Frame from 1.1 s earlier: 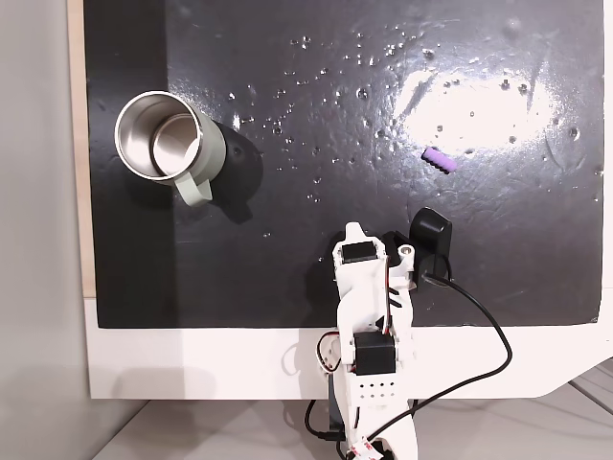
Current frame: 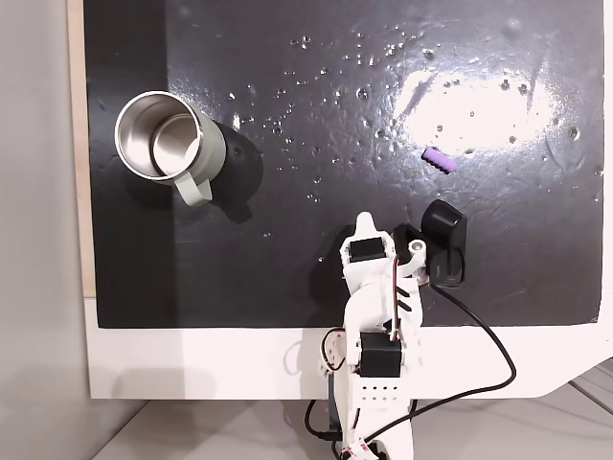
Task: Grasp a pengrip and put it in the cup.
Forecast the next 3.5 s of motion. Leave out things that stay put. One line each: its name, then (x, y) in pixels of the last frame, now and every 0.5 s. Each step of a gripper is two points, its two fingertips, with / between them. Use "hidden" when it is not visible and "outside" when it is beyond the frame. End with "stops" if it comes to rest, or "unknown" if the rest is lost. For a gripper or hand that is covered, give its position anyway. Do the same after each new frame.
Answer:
gripper: (376, 215)/(376, 215) (394, 188)/(394, 188) (403, 163)/(403, 163) (428, 157)/(437, 138) (438, 169)/(450, 147) (433, 179)/(433, 178) (375, 151)/(375, 150) (221, 130)/(220, 129)

